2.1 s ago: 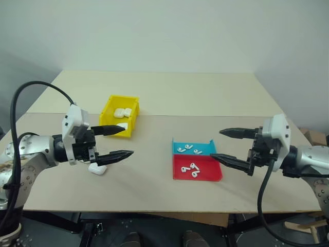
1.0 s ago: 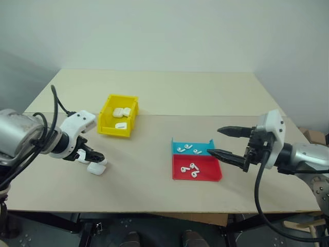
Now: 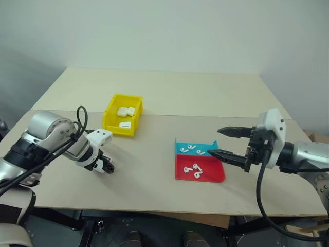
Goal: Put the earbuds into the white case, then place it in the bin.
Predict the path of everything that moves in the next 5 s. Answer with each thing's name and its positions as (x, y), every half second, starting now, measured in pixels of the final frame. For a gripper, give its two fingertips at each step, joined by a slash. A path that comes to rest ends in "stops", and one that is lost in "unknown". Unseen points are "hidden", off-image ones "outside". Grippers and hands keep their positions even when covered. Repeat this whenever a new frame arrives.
white earbud charging case: (101, 167) (112, 147) (126, 122) (141, 123) (153, 136) (155, 142) (154, 143) (154, 142) (154, 142) (157, 135) (162, 128)
white earbud: (198, 174) (199, 175) (199, 175) (199, 175) (199, 175) (198, 175) (198, 175) (199, 173) (199, 171) (188, 149) (173, 125)
left gripper: (103, 159)/(113, 170) (113, 142)/(124, 152) (125, 120)/(137, 130) (141, 119)/(150, 135) (155, 127)/(159, 152) (158, 133)/(161, 158) (157, 134)/(160, 159) (157, 133)/(161, 159) (157, 133)/(161, 158) (160, 127)/(164, 151) (164, 122)/(169, 144)
right gripper: (217, 131)/(207, 151) (217, 128)/(206, 148) (218, 124)/(206, 144) (209, 137)/(202, 155) (200, 158)/(198, 172) (198, 166)/(197, 174) (198, 171)/(198, 177) (197, 169)/(198, 176) (197, 167)/(197, 175) (187, 145)/(185, 153) (173, 122)/(170, 128)

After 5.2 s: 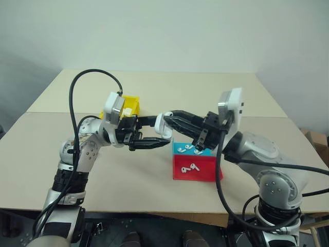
white earbud charging case: (164, 126) (160, 126) (154, 126) (150, 131) (149, 132) (148, 132) (153, 128) (162, 123) (164, 122) (167, 121) (176, 125)
white earbud: (167, 116) (164, 119) (158, 121) (155, 127) (153, 127) (152, 127) (157, 124) (166, 119) (168, 118) (170, 117) (180, 121)
white earbud: (198, 152) (198, 152) (198, 152) (198, 152) (196, 151) (196, 151) (194, 129) (184, 110) (177, 118) (170, 125) (180, 129)
left gripper: (166, 120)/(171, 141) (161, 120)/(167, 140) (155, 120)/(161, 140) (153, 124)/(158, 147) (151, 125)/(157, 148) (150, 125)/(156, 147) (154, 122)/(161, 143) (163, 118)/(169, 137) (165, 117)/(171, 136) (167, 116)/(173, 135) (177, 120)/(183, 137)
right gripper: (168, 112)/(163, 118) (179, 103)/(172, 114) (194, 105)/(186, 121) (194, 134)/(196, 146) (193, 143)/(196, 151) (193, 147)/(195, 153) (192, 127)/(192, 132) (183, 108)/(179, 116) (176, 114)/(170, 126) (173, 121)/(166, 136) (171, 112)/(169, 117)

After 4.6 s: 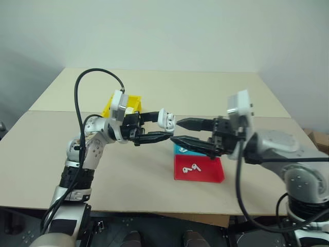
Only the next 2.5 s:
white earbud charging case: (167, 121) (178, 126) (177, 127) (132, 96) (127, 112) (126, 118)
white earbud: (170, 117) (182, 122) hidden hidden hidden hidden
white earbud: (170, 125) (182, 130) hidden hidden hidden hidden
left gripper: (167, 116)/(174, 135) (179, 120)/(186, 137) (175, 120)/(181, 137) (125, 94)/(140, 99) (122, 108)/(136, 105) (122, 107)/(136, 126)
right gripper: (176, 123)/(170, 138) (170, 110)/(169, 112) (176, 119)/(175, 121) (192, 116)/(191, 117) (187, 115)/(187, 117) (195, 130)/(195, 132)

